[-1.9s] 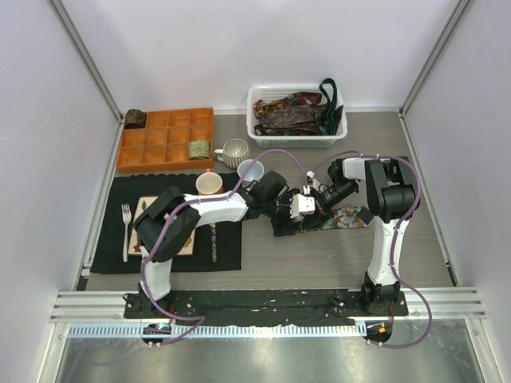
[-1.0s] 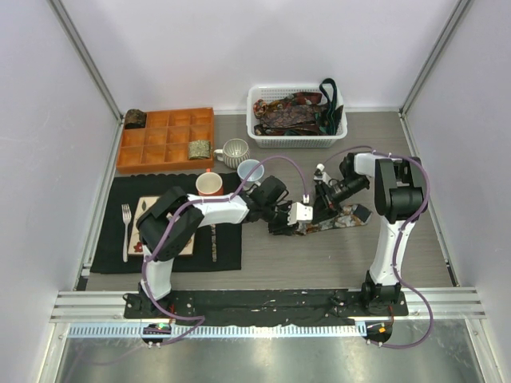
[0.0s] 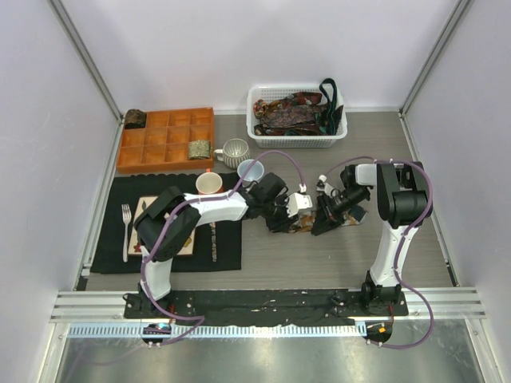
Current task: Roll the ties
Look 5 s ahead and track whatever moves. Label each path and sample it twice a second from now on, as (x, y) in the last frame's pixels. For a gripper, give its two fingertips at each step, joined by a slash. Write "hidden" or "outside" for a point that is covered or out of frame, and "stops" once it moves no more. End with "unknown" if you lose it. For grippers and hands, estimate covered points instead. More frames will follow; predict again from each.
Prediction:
robot's left gripper: (286, 222)/(287, 230) (284, 221)/(285, 230) (282, 223)/(283, 231) (282, 225)/(282, 233) (282, 225)/(282, 233) (281, 219)/(283, 236) (279, 184)/(291, 210) (290, 204)/(293, 230) (291, 219)/(292, 228) (287, 220)/(288, 229) (287, 218)/(288, 231)
robot's right gripper: (312, 233)/(315, 234) (309, 216)/(313, 218) (310, 226)/(314, 228) (302, 217)/(310, 223) (293, 224)/(298, 227) (298, 226)/(298, 227) (303, 230)/(304, 230) (301, 227)/(302, 227) (296, 227)/(297, 228) (294, 221)/(299, 223) (298, 225)/(298, 225)

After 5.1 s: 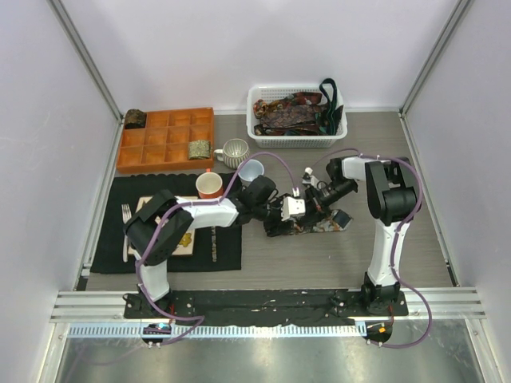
floral patterned tie: (321, 223) (321, 223) (318, 226) (317, 227) (316, 226) (315, 225) (313, 223) (311, 223) (307, 230) stops
robot's left gripper: (287, 216)/(289, 232) (294, 214)/(296, 232) (292, 222)/(293, 231) (289, 225)/(289, 234) (288, 225)/(289, 234) (288, 219)/(290, 238) (299, 209)/(301, 230) (299, 221)/(299, 229) (291, 230)/(291, 239) (290, 223)/(291, 233) (287, 224)/(287, 237)
robot's right gripper: (301, 226)/(301, 226) (305, 227)/(306, 227) (302, 223)/(307, 226) (292, 227)/(297, 229) (295, 224)/(299, 226) (301, 226)/(301, 226) (303, 225)/(303, 225) (303, 225)/(305, 227) (304, 227)/(306, 229) (310, 235)/(311, 236) (303, 230)/(310, 234)

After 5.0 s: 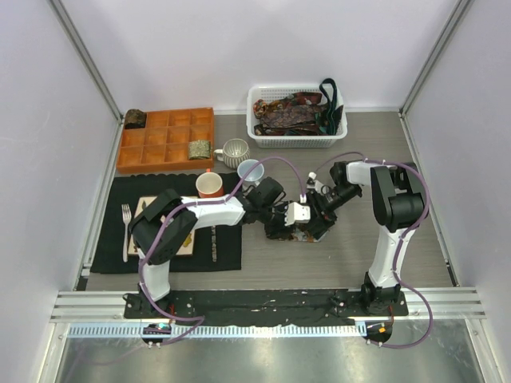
robot's left gripper: (287, 224)/(287, 237) (287, 225)/(287, 237) (287, 223)/(287, 238) (287, 225)/(287, 236) (287, 225)/(287, 236) (286, 221)/(287, 238) (287, 221)/(288, 238) (287, 223)/(288, 235) (288, 223)/(289, 234) (288, 220)/(290, 239) (299, 217)/(299, 237)
robot's right gripper: (303, 230)/(310, 234) (288, 226)/(295, 229) (294, 230)/(295, 230) (295, 226)/(300, 230) (288, 226)/(292, 229) (293, 229)/(293, 229) (299, 232)/(299, 233) (297, 226)/(303, 229) (294, 223)/(300, 226) (301, 227)/(302, 228) (305, 231)/(306, 232)

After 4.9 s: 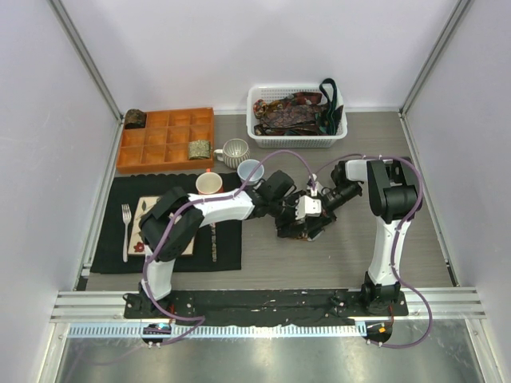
floral patterned tie: (304, 230) (303, 230) (302, 230) (300, 230) (299, 229) (298, 230) (297, 230) (298, 228) (297, 225) (300, 196) (295, 177)
robot's left gripper: (299, 216)/(299, 236) (298, 226)/(298, 236) (298, 226)/(298, 236) (298, 226)/(298, 236) (298, 226)/(298, 236) (292, 219)/(294, 242) (288, 202)/(291, 230) (294, 214)/(295, 240) (299, 223)/(299, 237) (260, 189)/(273, 208) (247, 152)/(264, 159)
robot's right gripper: (305, 231)/(306, 232) (308, 228)/(313, 231) (316, 222)/(327, 229) (303, 223)/(311, 229) (301, 225)/(306, 229) (304, 227)/(305, 228) (305, 229)/(305, 229) (304, 227)/(304, 227) (303, 224)/(303, 225) (308, 203)/(308, 203) (304, 177)/(304, 177)

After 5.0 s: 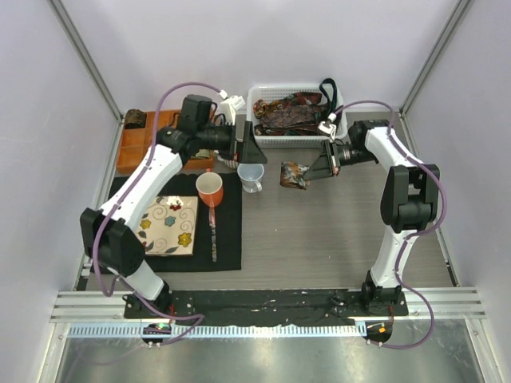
floral patterned tie: (295, 176) (290, 182) (285, 180) (282, 182) (279, 183) (279, 183) (278, 182) (277, 181) (264, 171) (223, 146) (192, 138)
robot's left gripper: (251, 156)/(268, 160) (269, 175)/(282, 170) (276, 183)/(287, 175) (275, 186)/(288, 178) (281, 187)/(290, 178) (282, 187)/(289, 180) (281, 186)/(287, 179) (278, 184)/(284, 177) (264, 171)/(270, 165) (217, 145)/(223, 141) (190, 145)/(198, 139)
robot's right gripper: (304, 178)/(304, 178) (300, 185)/(300, 185) (294, 181)/(294, 182) (290, 183)/(290, 183) (289, 184)/(289, 184) (289, 184)/(289, 184) (289, 184)/(289, 184) (290, 181)/(292, 187) (296, 174)/(306, 179) (305, 165)/(317, 168) (305, 168)/(315, 174)

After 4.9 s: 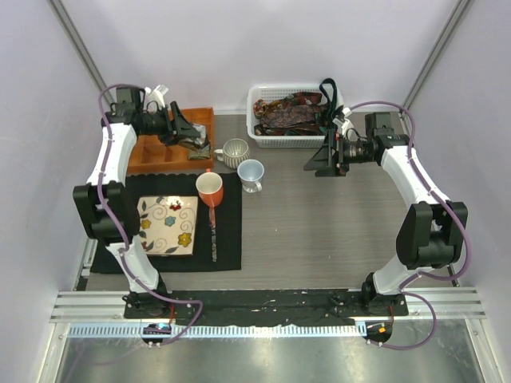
floral patterned tie: (195, 137) (185, 140) (182, 147) (178, 150) stops
robot's left gripper: (192, 140)/(201, 134) (182, 143)/(190, 136) (179, 151)/(187, 144) (172, 156)/(182, 149) (170, 157)/(182, 152) (170, 158)/(183, 155) (168, 157)/(185, 153) (167, 156)/(185, 151) (165, 149)/(182, 145) stops

